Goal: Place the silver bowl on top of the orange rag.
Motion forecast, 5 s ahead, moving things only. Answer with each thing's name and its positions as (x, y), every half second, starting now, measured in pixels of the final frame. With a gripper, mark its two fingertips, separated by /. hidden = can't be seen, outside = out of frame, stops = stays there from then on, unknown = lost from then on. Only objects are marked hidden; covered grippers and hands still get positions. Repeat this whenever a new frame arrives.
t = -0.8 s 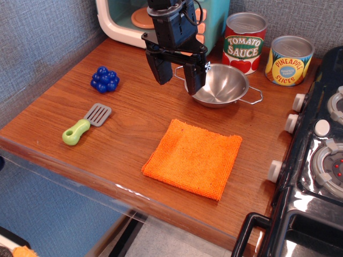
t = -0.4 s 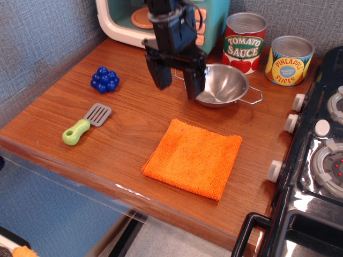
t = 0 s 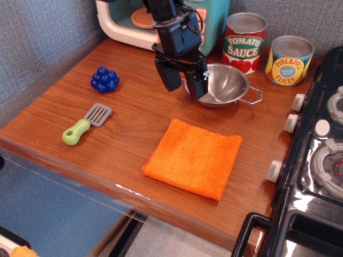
silver bowl: (217, 85) (216, 85) (216, 85) (216, 86) (220, 87) (217, 88) (208, 91) (203, 91) (193, 125) (185, 143) (183, 134)
black gripper: (173, 89)/(198, 98) (196, 87)/(216, 102) (210, 85)/(227, 103) (212, 88)/(230, 104) (227, 108)/(244, 120) (229, 103)/(242, 113) (225, 96)/(235, 102) (224, 86)/(232, 91) (217, 121)/(227, 126) (209, 139)/(220, 144) (206, 128)/(217, 133)

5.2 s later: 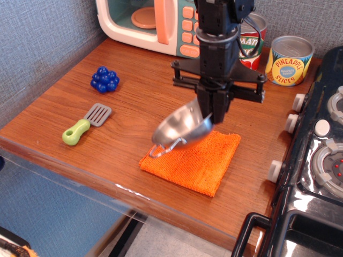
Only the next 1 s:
silver bowl: (184, 126) (195, 142) (208, 149)
black gripper: (206, 119)/(217, 123) (203, 135)/(233, 142) (196, 114)/(239, 116)

